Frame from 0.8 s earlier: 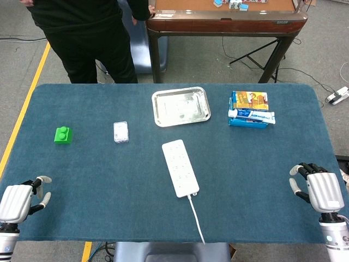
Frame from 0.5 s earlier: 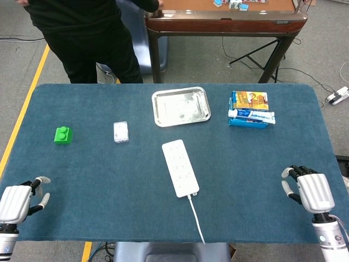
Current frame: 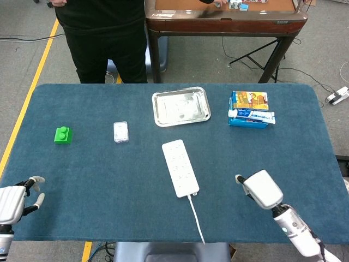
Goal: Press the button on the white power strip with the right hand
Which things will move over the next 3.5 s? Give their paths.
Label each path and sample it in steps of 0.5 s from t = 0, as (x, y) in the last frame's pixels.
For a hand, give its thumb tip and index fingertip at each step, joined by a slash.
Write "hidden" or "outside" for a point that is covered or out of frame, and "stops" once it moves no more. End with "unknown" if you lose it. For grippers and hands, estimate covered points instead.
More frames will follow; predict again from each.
left robot hand: (43, 194)/(44, 181) (39, 193)/(40, 181) (37, 193)/(38, 181) (35, 193)/(36, 181) (34, 193)/(35, 181) (34, 193)/(35, 181) (37, 193)/(37, 177) (45, 197)/(43, 171)
right robot hand: (244, 188)/(237, 182) (214, 189)/(206, 182) (202, 191)/(193, 183) (194, 193)/(185, 184) (194, 194)/(185, 185) (194, 193)/(184, 183) (214, 186)/(203, 173) (260, 179)/(253, 161)

